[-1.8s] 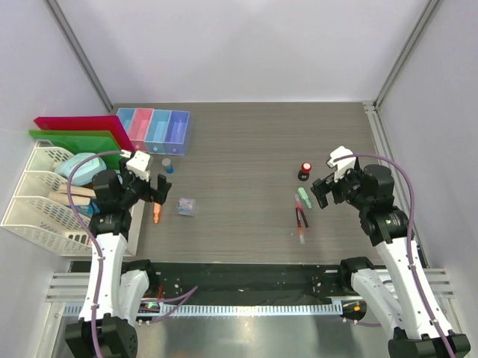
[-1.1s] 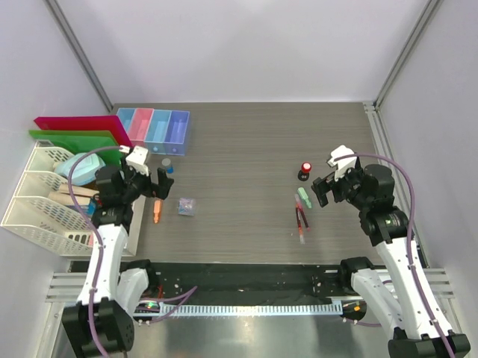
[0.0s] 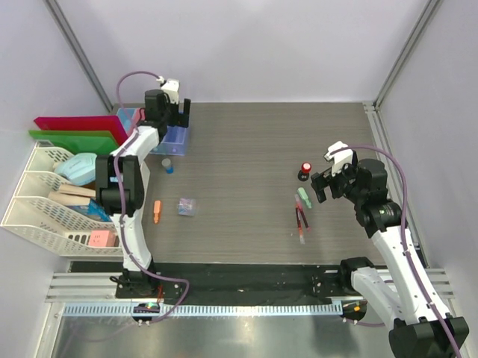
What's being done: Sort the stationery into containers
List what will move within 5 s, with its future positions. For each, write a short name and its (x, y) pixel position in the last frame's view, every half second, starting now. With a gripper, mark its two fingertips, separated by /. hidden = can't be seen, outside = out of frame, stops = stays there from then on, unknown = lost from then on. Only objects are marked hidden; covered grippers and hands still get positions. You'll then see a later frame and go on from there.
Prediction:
blue, pink and purple four-bin organizer: (152, 131) (152, 131) (158, 131) (177, 133) (210, 139) (223, 141) (223, 141) (223, 141) (223, 141) (226, 140) (238, 139)
robot's left gripper: (165, 112)/(188, 116) (164, 122)/(183, 125) (175, 125)/(177, 125) (199, 128)/(200, 128) (235, 138)/(237, 139) (229, 119)/(250, 124) (170, 128)/(194, 135) (167, 139)/(191, 148) (166, 142)/(190, 151) (166, 145)/(190, 155) (167, 148)/(190, 157)
robot's right gripper: (313, 183)/(337, 168) (314, 182)/(338, 168) (314, 182)/(339, 168) (314, 181)/(339, 167) (314, 181)/(339, 167) (303, 161)/(326, 149) (268, 144)/(288, 141) (244, 140)/(265, 136) (252, 149)/(272, 144) (260, 144)/(279, 136) (276, 137)/(294, 125)

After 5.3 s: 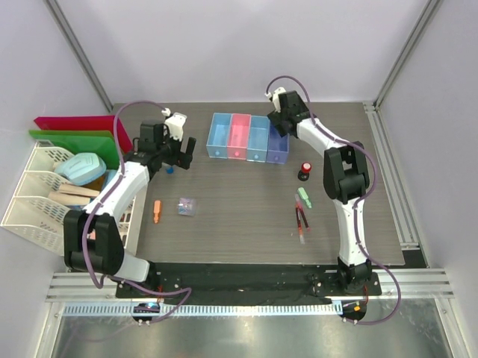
dark bottle with red cap: (305, 172) (305, 172) (305, 172) (305, 172) (305, 172) (304, 172) (298, 132) (289, 113) (283, 124) (281, 128) (284, 131)
robot's left gripper: (168, 149)/(191, 158) (169, 150)/(192, 158) (166, 155)/(189, 165) (166, 155)/(189, 165) (166, 156)/(189, 165) (166, 159)/(189, 169) (167, 162)/(190, 172) (166, 166)/(188, 177) (165, 166)/(188, 177) (164, 165)/(188, 176) (163, 163)/(186, 173)
robot's right gripper: (286, 129)/(304, 117) (284, 133)/(303, 118) (297, 163)/(317, 147) (300, 176)/(315, 164) (302, 177)/(312, 170) (302, 174)/(309, 169) (302, 138)/(310, 132) (286, 114)/(294, 109) (279, 125)/(287, 120) (279, 132)/(286, 127) (274, 130)/(289, 120)

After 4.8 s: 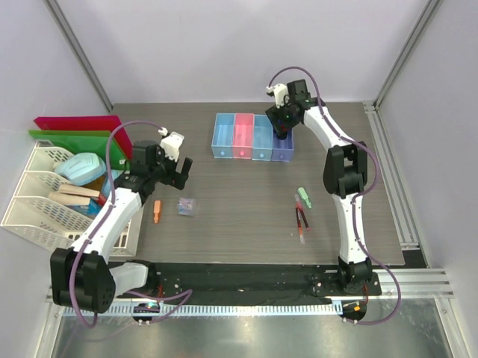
blue bottle with grey cap: hidden hidden (168, 166) (168, 166) (168, 166) (172, 160) (178, 148) (213, 152) (217, 147) stops
robot's left gripper: (164, 165)/(187, 176) (155, 162)/(179, 170) (157, 152)/(178, 161) (159, 157)/(176, 166) (164, 159)/(173, 165) (165, 162)/(171, 166) (176, 143)/(183, 147) (208, 144)/(214, 150) (211, 140)/(217, 147) stops
robot's right gripper: (274, 132)/(288, 123) (280, 127)/(297, 115) (289, 130)/(308, 116) (292, 139)/(311, 124) (291, 147)/(311, 132) (290, 150)/(311, 134) (272, 165)/(286, 151) (249, 129)/(250, 130) (232, 139)/(228, 149) (223, 150)/(221, 158) (223, 148)/(221, 154)

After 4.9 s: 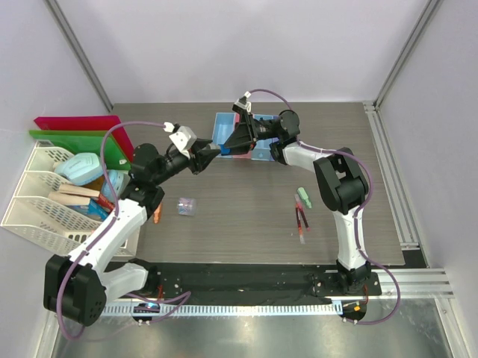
blue bottle with grey cap: (220, 149) (220, 147) (219, 147) (219, 148) (252, 100) (284, 106) (287, 128) (284, 140) stops
robot's left gripper: (213, 142)/(219, 149) (214, 142)/(220, 150) (217, 142)/(223, 150) (212, 143)/(228, 166) (205, 138)/(223, 161) (192, 144)/(212, 165) (185, 157)/(205, 176) (180, 162)/(200, 179) stops
robot's right gripper: (223, 148)/(221, 154) (224, 149)/(223, 152) (227, 147)/(226, 150) (226, 148)/(224, 150) (257, 105)/(256, 106) (286, 105)/(291, 104) (298, 131)/(304, 128) (281, 147)/(286, 142) (282, 148)/(287, 144) (278, 148)/(288, 140) (277, 135)/(291, 125)

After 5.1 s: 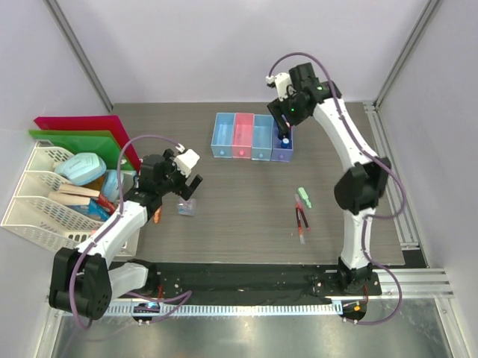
clear tub of paper clips: (187, 207) (187, 209) (187, 208) (188, 208) (189, 206) (204, 174) (221, 166) (223, 167) (223, 168) (226, 168) (239, 138)
robot's left gripper: (177, 166)/(196, 184) (176, 175)/(185, 199) (180, 185)/(183, 211) (184, 197)/(185, 218) (186, 203)/(187, 215) (197, 170)/(202, 183) (215, 160)/(221, 174) (217, 162)/(223, 175) (215, 163)/(221, 176) (212, 157)/(222, 182) (201, 170)/(213, 194)
robot's right gripper: (279, 130)/(294, 120) (292, 170)/(307, 157) (293, 171)/(308, 158) (290, 170)/(305, 157) (281, 172)/(295, 160) (253, 162)/(263, 157) (226, 156)/(234, 152) (218, 163)/(225, 159) (218, 167)/(223, 163) (220, 169)/(228, 164) (232, 135)/(243, 129)

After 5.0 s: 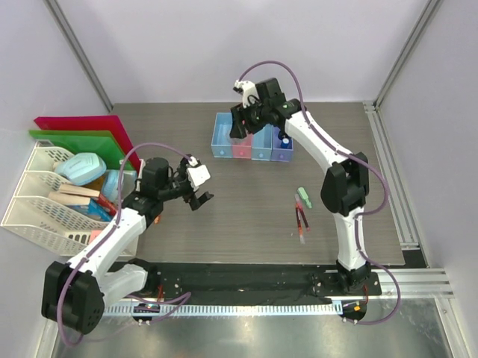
clear tub of paper clips: (239, 137) (261, 134) (262, 135) stops
orange highlighter: (157, 211) (157, 211) (157, 211) (157, 211) (157, 211) (157, 211) (157, 211) (157, 211) (157, 211) (158, 212) (174, 178)
robot's left gripper: (201, 170)/(213, 194) (187, 175)/(201, 197) (186, 179)/(200, 201) (187, 179)/(200, 201) (188, 180)/(201, 202) (181, 179)/(195, 200) (155, 190)/(175, 206) (151, 199)/(171, 210) (153, 203)/(166, 210) (155, 214)/(159, 216) (164, 198)/(165, 199)
robot's right gripper: (232, 135)/(243, 129) (253, 131)/(265, 124) (256, 135)/(268, 127) (256, 136)/(268, 128) (254, 136)/(270, 125) (266, 137)/(283, 125) (289, 189)/(305, 175) (292, 184)/(308, 170) (292, 182)/(308, 167) (291, 177)/(308, 163) (298, 193)/(315, 178)

